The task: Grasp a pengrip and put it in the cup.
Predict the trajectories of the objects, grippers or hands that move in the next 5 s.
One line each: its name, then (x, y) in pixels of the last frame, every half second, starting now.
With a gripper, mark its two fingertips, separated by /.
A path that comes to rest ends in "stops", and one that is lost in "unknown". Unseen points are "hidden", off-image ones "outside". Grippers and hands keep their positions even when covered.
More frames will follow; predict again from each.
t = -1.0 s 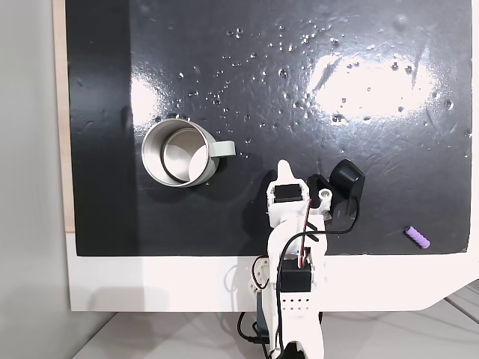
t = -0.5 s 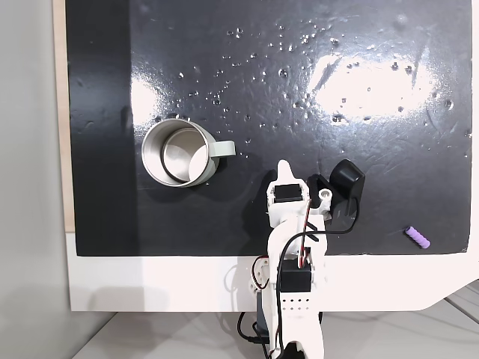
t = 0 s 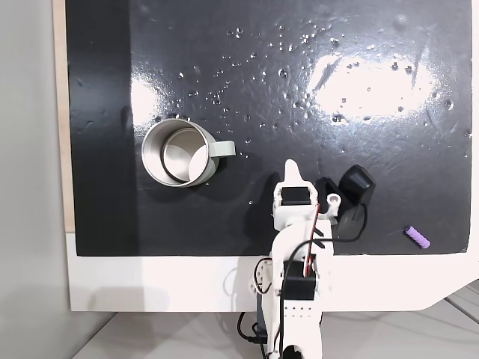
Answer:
purple pen grip: (418, 237) (418, 237) (418, 237) (418, 237) (418, 237) (418, 237) (418, 237) (417, 238) (409, 245) (412, 228) (353, 165)
gripper: (296, 161)/(296, 161) (348, 172)/(348, 172) (409, 212)/(409, 212) (429, 236)/(429, 236) (424, 248)/(442, 234) (425, 249)/(448, 228) (412, 246)/(431, 224) (407, 246)/(420, 229) (407, 249)/(408, 248) (412, 228)/(413, 227) (351, 164)/(351, 163)

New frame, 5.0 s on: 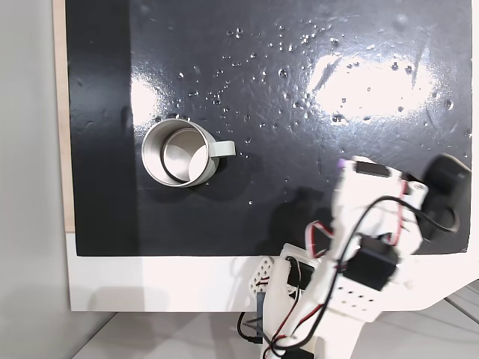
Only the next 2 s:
purple pen grip: (353, 165) (257, 154) (194, 135) (163, 147) (171, 151)
gripper: (351, 164)/(351, 163) (260, 153)/(260, 152) (195, 133)/(194, 133) (165, 145)/(164, 144) (165, 143)/(140, 126)

